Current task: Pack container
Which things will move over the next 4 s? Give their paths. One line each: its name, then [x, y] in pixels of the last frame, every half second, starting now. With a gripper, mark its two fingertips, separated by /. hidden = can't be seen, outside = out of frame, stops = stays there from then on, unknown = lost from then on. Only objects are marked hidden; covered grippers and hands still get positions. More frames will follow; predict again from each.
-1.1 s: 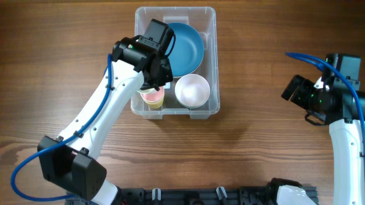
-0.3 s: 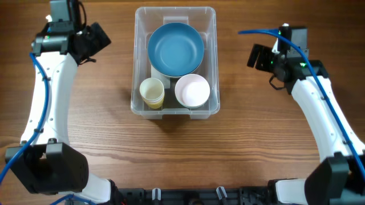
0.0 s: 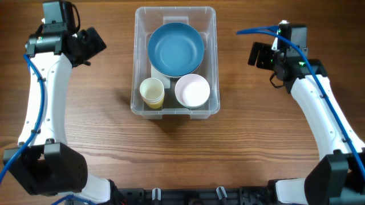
robot's left gripper: [71, 59]/[97, 43] [63, 75]/[94, 60] [75, 120]/[104, 108] [79, 128]/[107, 116] [80, 131]/[108, 118] [80, 131]/[108, 118] [80, 131]/[108, 118] [89, 122]/[117, 116] [96, 108]/[127, 110]
robot's right gripper: [254, 50]/[282, 55] [278, 62]/[310, 73] [279, 105]/[308, 116] [278, 106]/[307, 116] [258, 107]/[291, 101] [254, 107]/[285, 103] stops

